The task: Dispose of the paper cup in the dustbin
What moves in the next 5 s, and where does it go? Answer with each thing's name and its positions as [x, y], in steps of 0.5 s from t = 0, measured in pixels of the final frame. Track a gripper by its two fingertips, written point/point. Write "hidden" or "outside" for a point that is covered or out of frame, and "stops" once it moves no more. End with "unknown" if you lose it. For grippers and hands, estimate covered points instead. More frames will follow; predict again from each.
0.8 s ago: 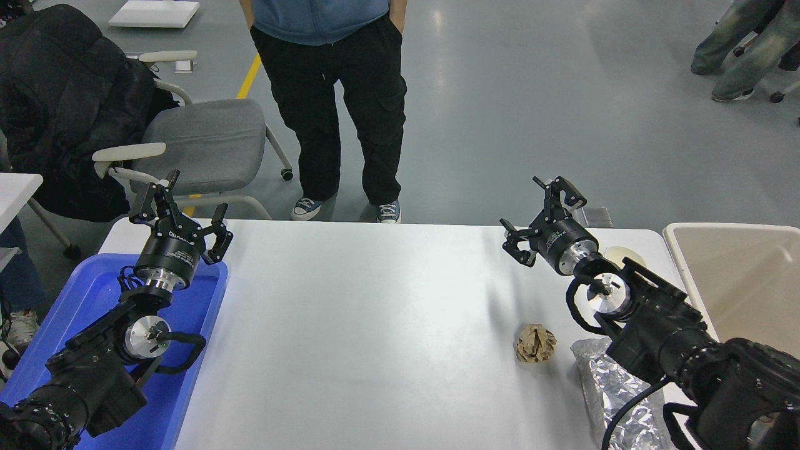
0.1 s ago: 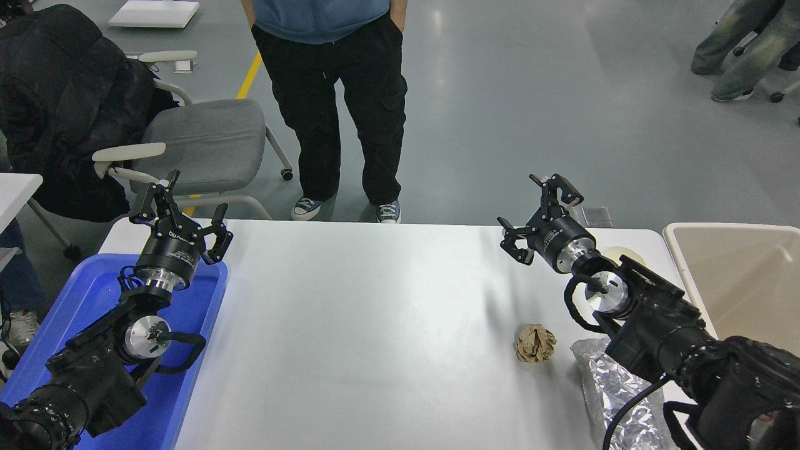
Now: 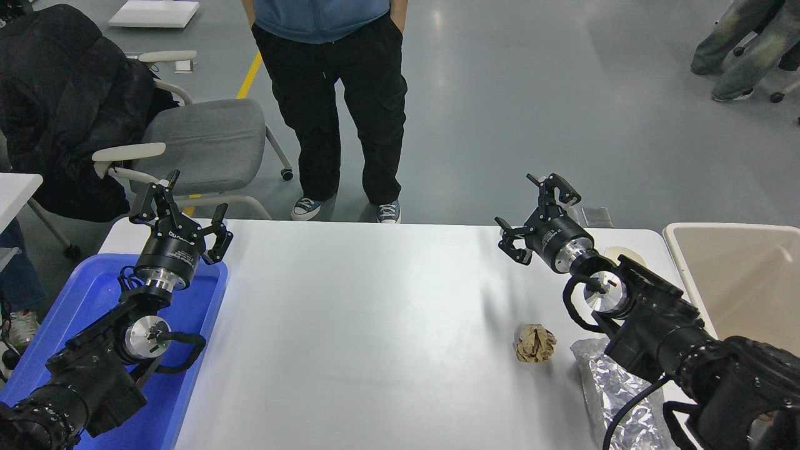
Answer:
white paper cup: [618, 275] [618, 275] [618, 275] [618, 275] [618, 275] [618, 275] [618, 275] [617, 274] [615, 272] [615, 263] [632, 225]
robot's right gripper: [532, 174]/[502, 213] [492, 166]/[468, 210] [527, 177]/[520, 224] [613, 198]/[625, 239] [645, 215]/[672, 246] [631, 236]/[665, 257] [615, 251]/[651, 269] [614, 266]/[641, 277] [627, 271]/[632, 273] [627, 268]/[627, 268] [644, 224]/[644, 224]

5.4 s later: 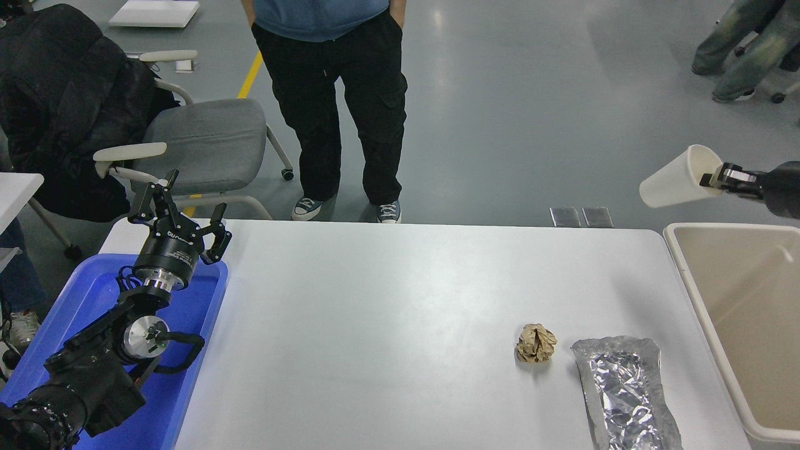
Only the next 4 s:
white paper cup: [681, 179] [798, 174] hidden hidden [778, 373] hidden hidden hidden hidden
robot's right gripper: [700, 178]/[700, 178] outside outside outside outside outside [792, 210]/[753, 254] [673, 140]/[640, 187] [600, 131]/[567, 178]

